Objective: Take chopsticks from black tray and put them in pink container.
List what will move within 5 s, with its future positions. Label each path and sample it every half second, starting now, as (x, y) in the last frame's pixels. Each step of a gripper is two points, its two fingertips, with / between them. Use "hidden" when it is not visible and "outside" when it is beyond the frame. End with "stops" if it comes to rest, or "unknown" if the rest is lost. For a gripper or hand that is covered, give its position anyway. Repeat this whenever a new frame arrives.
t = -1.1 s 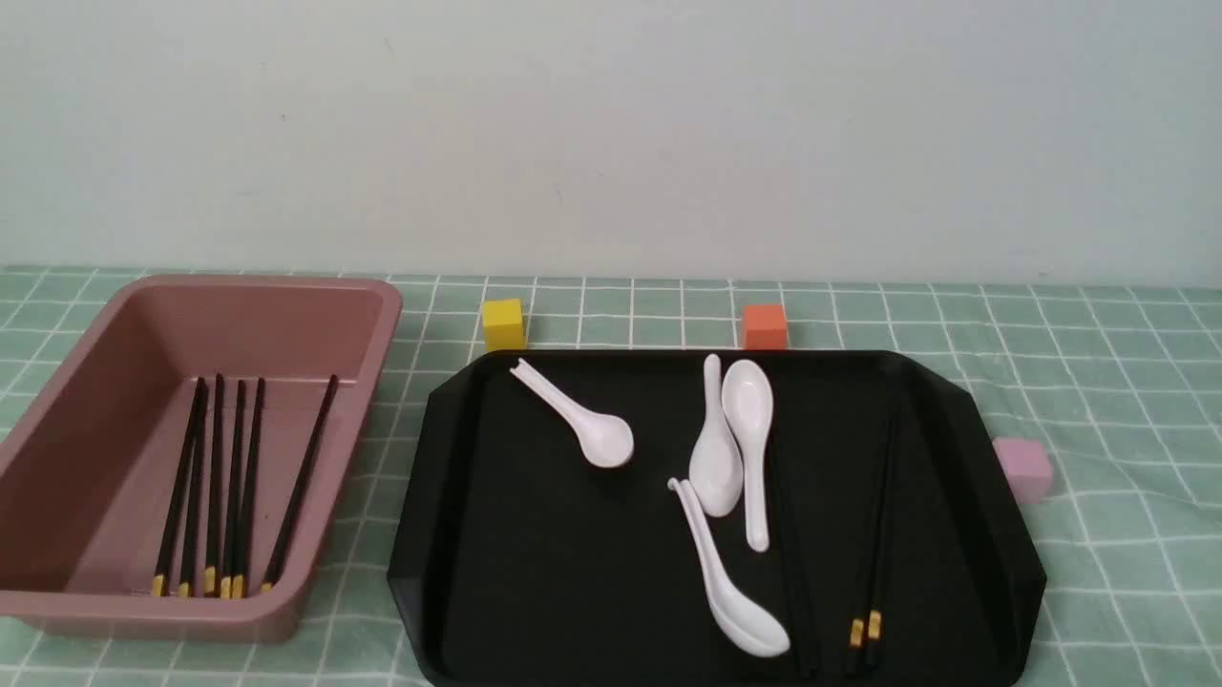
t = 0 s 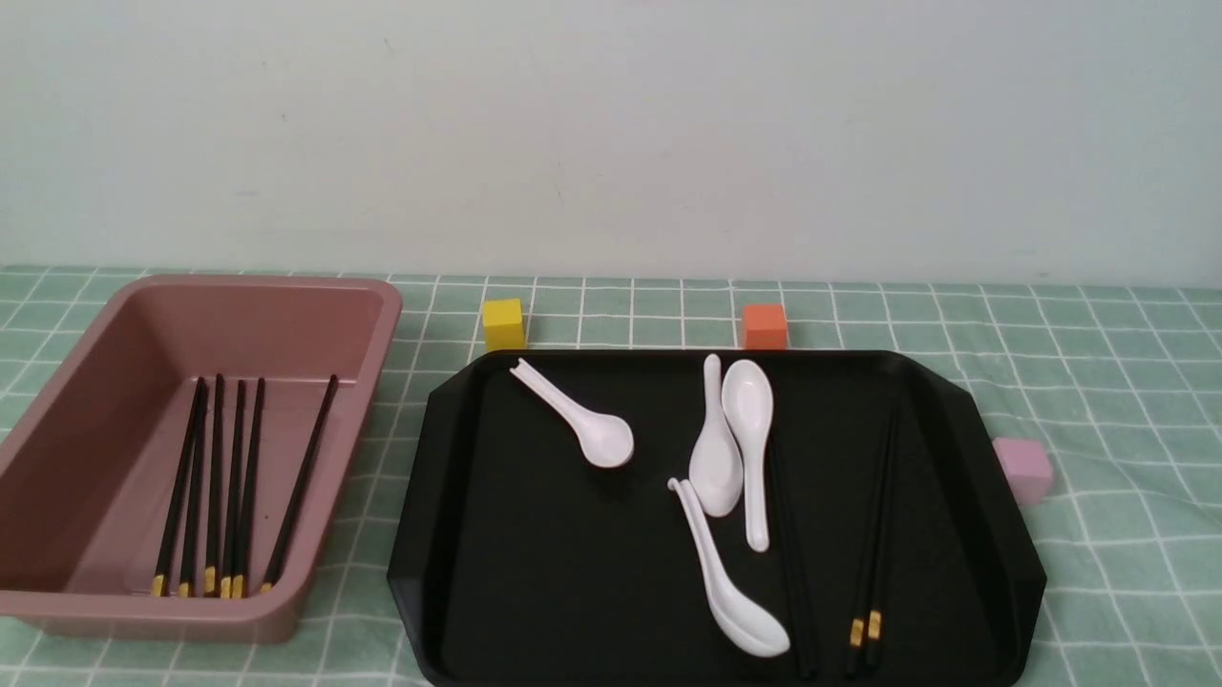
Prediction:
pair of black chopsticks: (791, 546) (791, 546) (791, 546) (791, 546) (791, 546) (791, 546) (791, 546) (791, 546) (792, 533) (754, 443) (411, 356)
white soup spoon: (731, 582) (731, 582) (731, 582) (731, 582) (731, 582) (731, 582) (732, 583) (730, 589) (695, 592) (708, 583) (702, 592)
white soup spoon: (716, 448) (716, 448) (716, 448) (716, 448) (716, 448) (716, 448) (716, 448) (715, 448) (700, 447) (659, 437) hidden
white soup spoon: (750, 439) (750, 439) (750, 439) (750, 439) (750, 439) (750, 439) (750, 439) (749, 438) (739, 434) (714, 448) (714, 448)
robot's right gripper: outside outside outside outside outside outside (811, 587)/(847, 579) (762, 606)/(817, 597) (788, 605)/(804, 602) (809, 499)/(829, 498) (318, 353)/(340, 351)

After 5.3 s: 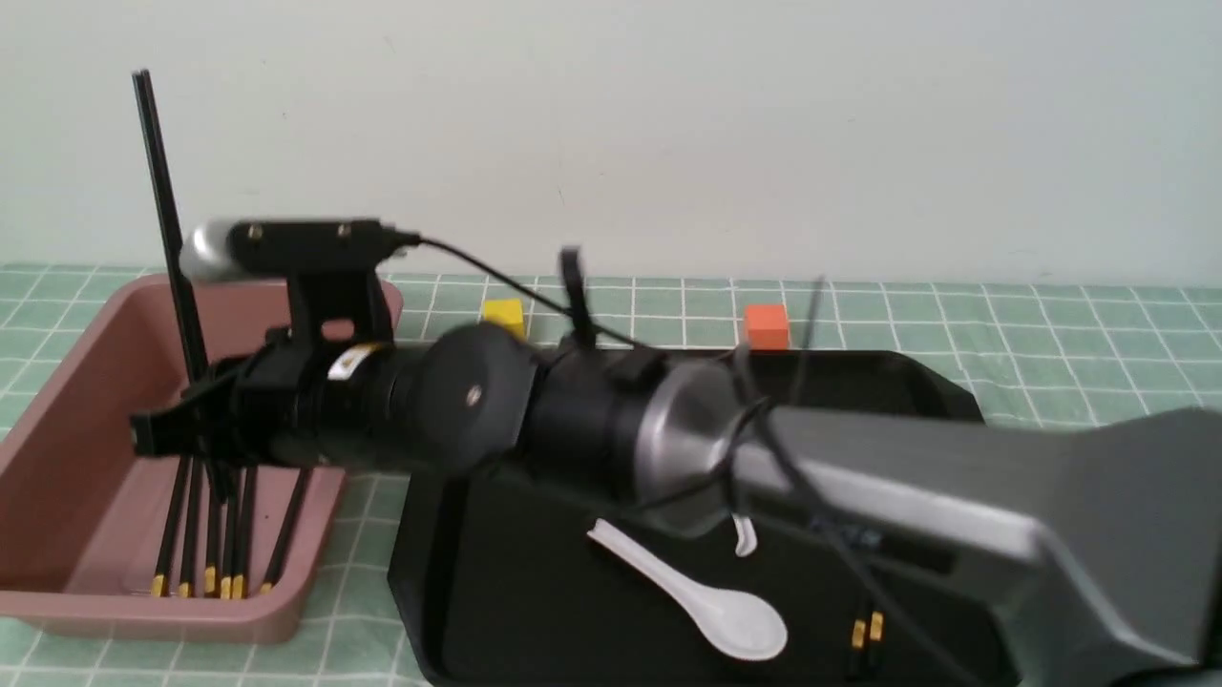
pair of black chopsticks: (183, 298) (207, 384) (230, 471) (235, 489) stops
robot's right gripper: (190, 402)/(213, 399) (169, 497)/(222, 477) (547, 373)/(547, 373) outside outside outside outside outside outside stops

